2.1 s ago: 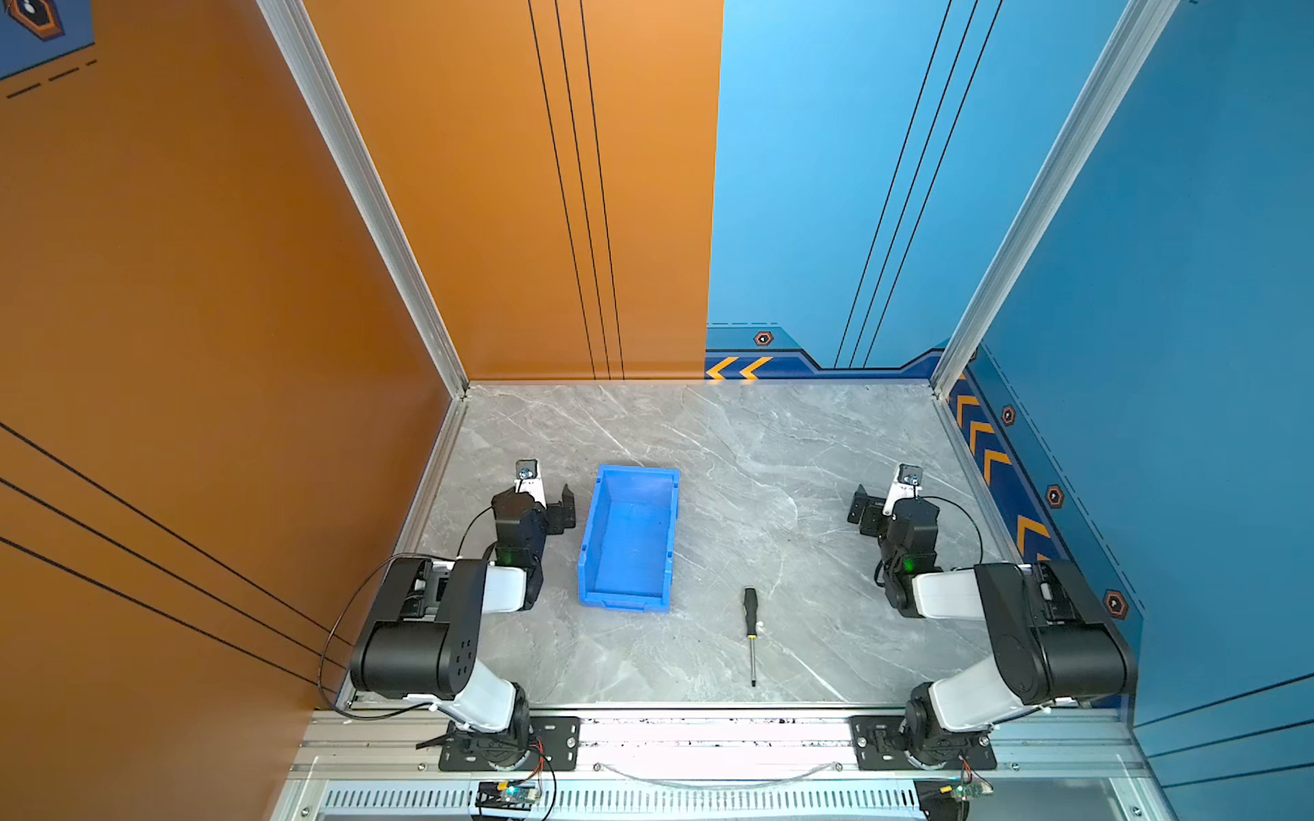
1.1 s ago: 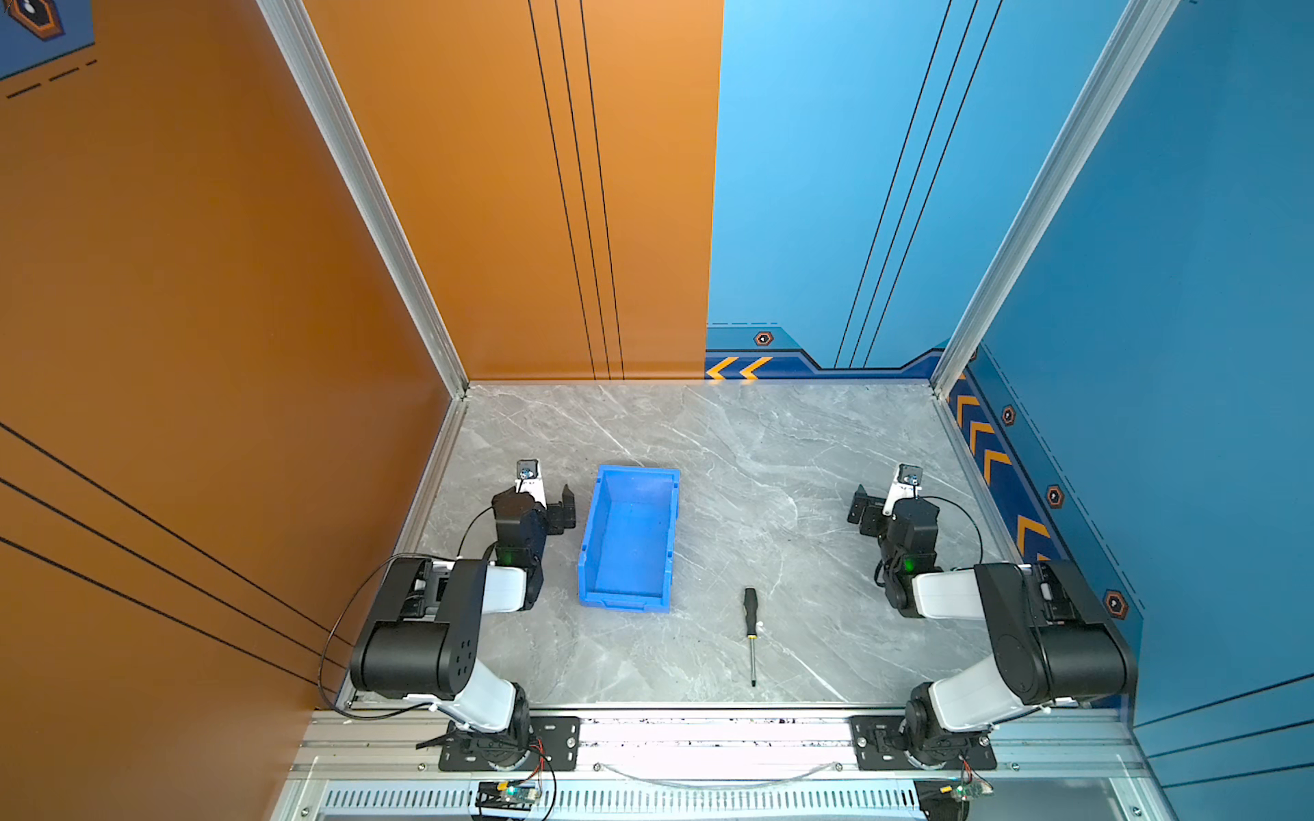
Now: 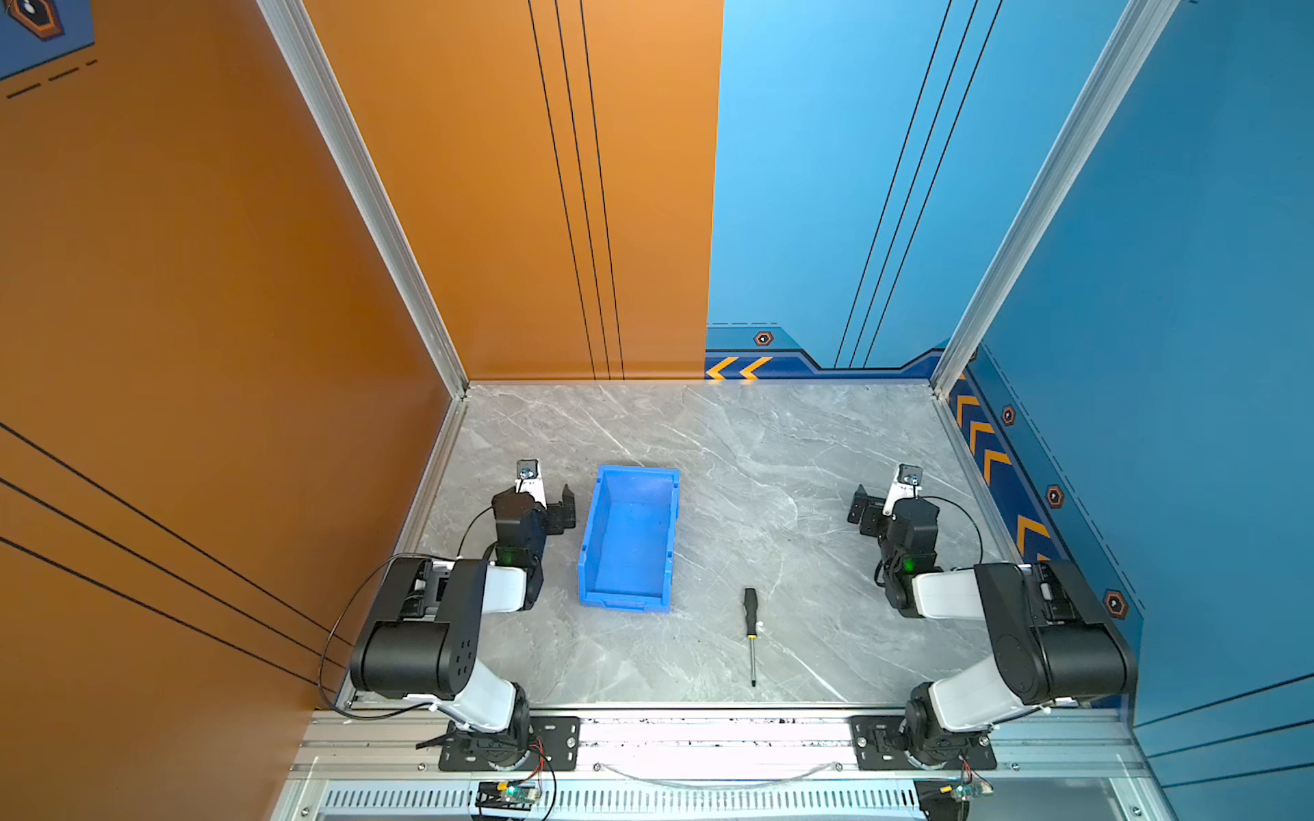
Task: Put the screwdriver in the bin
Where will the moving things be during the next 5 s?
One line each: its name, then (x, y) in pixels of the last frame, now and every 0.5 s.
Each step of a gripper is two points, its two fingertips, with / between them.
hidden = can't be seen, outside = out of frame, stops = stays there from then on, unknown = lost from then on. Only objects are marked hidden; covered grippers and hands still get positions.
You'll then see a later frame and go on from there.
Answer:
black-handled screwdriver: (751, 632) (751, 632) (751, 632) (751, 632) (751, 632) (751, 632) (751, 632) (750, 630) (737, 602) (692, 547) (628, 523)
left gripper: (513, 486)/(567, 486) (503, 480)/(558, 478) (509, 473)/(570, 469) (619, 520)/(680, 518) (702, 568)/(753, 570) (733, 598)/(769, 600) (741, 612)/(766, 614) (745, 610)/(759, 612) (734, 584)/(748, 586) (689, 529)/(704, 531) (622, 506)/(638, 506)
right gripper: (860, 486)/(912, 491) (860, 470)/(916, 476) (870, 459)/(928, 468) (859, 489)/(916, 497) (856, 534)/(914, 542) (866, 540)/(923, 548) (873, 540)/(928, 548) (873, 540)/(928, 548) (865, 540)/(921, 545) (823, 536)/(878, 530) (741, 545)/(792, 523)

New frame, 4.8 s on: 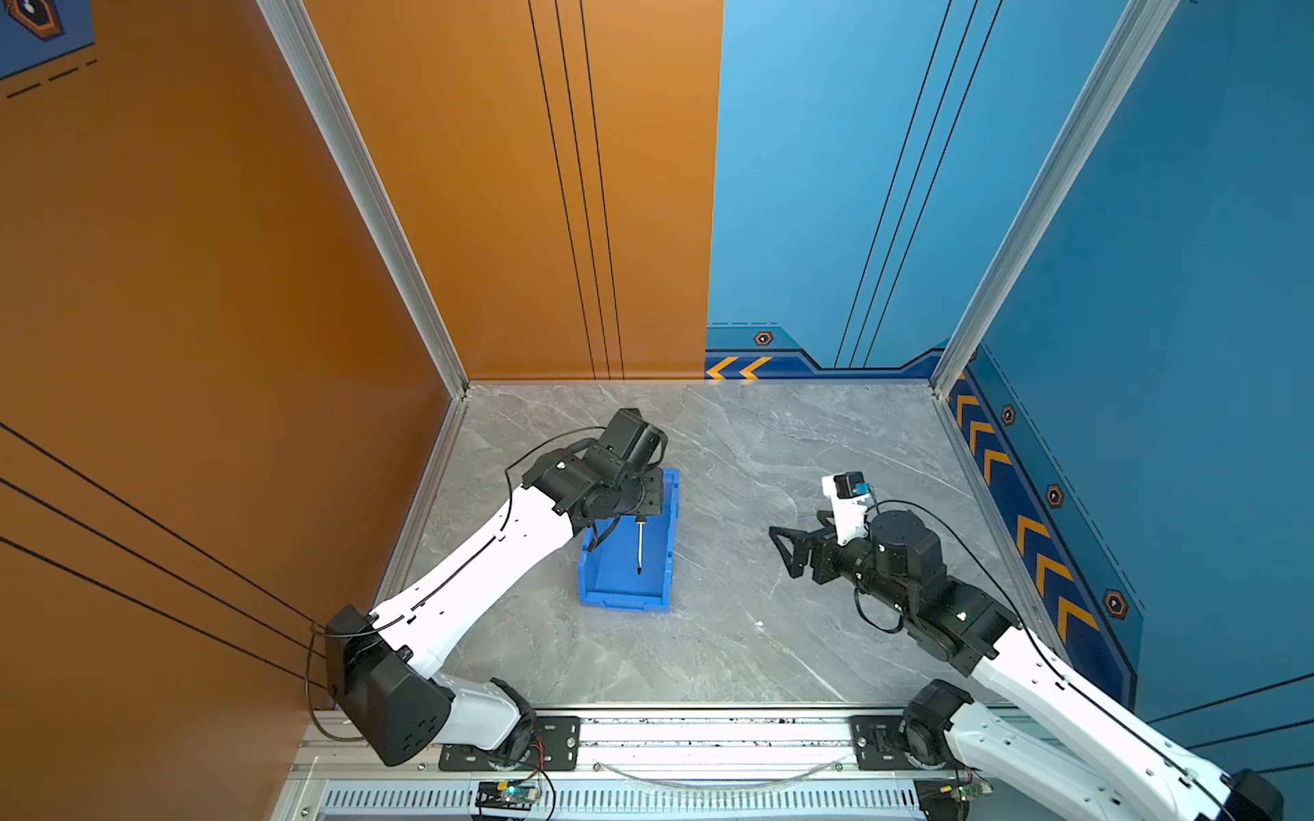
black-handled screwdriver: (641, 519) (610, 529) (623, 535) (634, 545) (638, 544) (641, 542) (636, 547) stops
left gripper: (634, 503)/(651, 503) (604, 511)/(618, 511) (617, 517)/(631, 517) (629, 527)/(644, 527) (634, 525)/(648, 526) (637, 523)/(651, 525) (632, 528)/(646, 529) (632, 533)/(647, 533) (632, 537)/(647, 537) (630, 536)/(653, 536) (627, 526)/(672, 528)
right gripper: (770, 530)/(821, 513) (697, 568)/(748, 538) (688, 588)/(741, 557) (694, 589)/(747, 558) (695, 587)/(748, 556) (696, 583)/(749, 554) (694, 580)/(749, 551) (696, 579)/(749, 550) (698, 577)/(753, 550) (702, 575)/(757, 548) (716, 559)/(771, 538)

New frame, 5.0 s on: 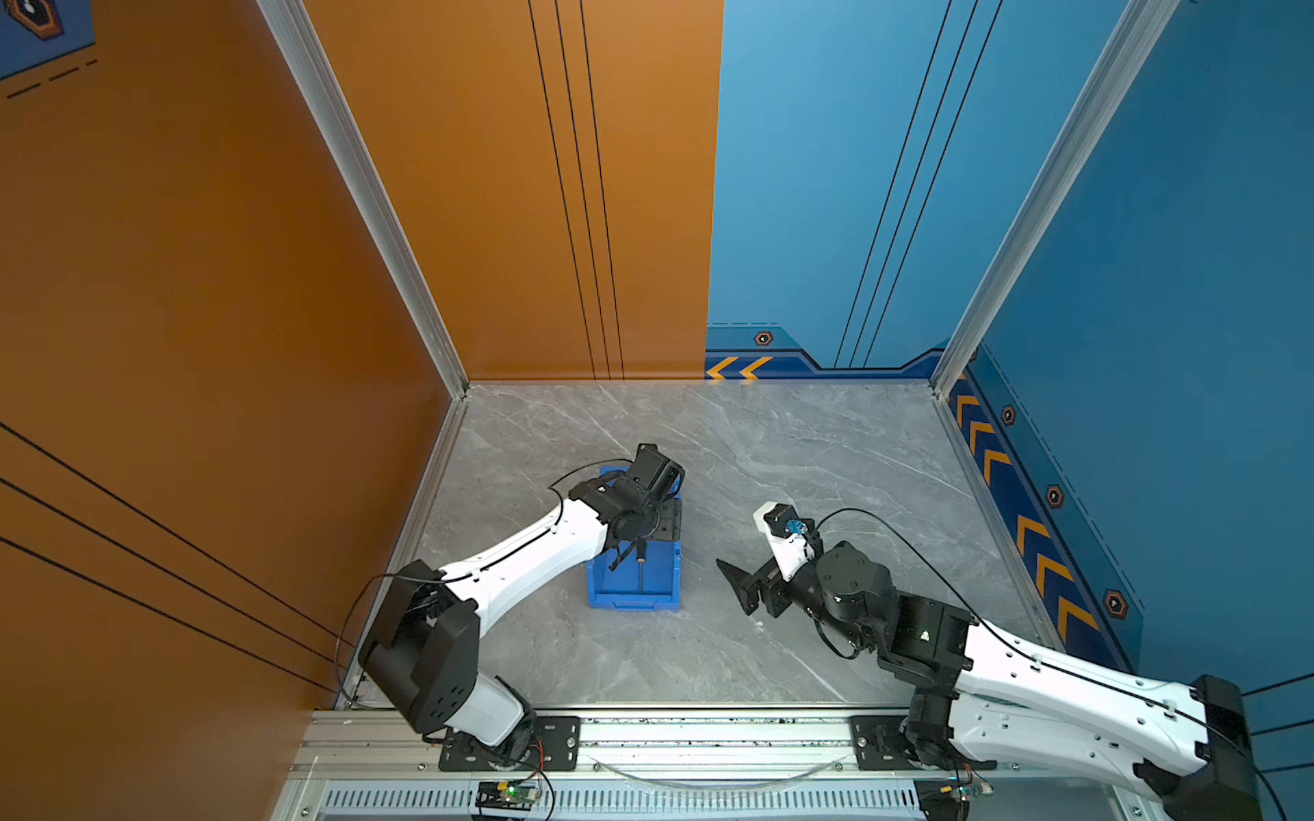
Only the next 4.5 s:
left gripper: (626, 525)/(673, 527) (573, 520)/(631, 521) (521, 512)/(580, 511) (496, 527)/(551, 527) (490, 527)/(545, 527) (490, 508)/(545, 506) (498, 499)/(553, 498) (507, 497)/(561, 497) stops
right gripper: (717, 558)/(772, 538) (776, 509)/(837, 505) (819, 499)/(877, 501) (847, 505)/(902, 509) (851, 499)/(905, 504) (851, 489)/(905, 493) stops

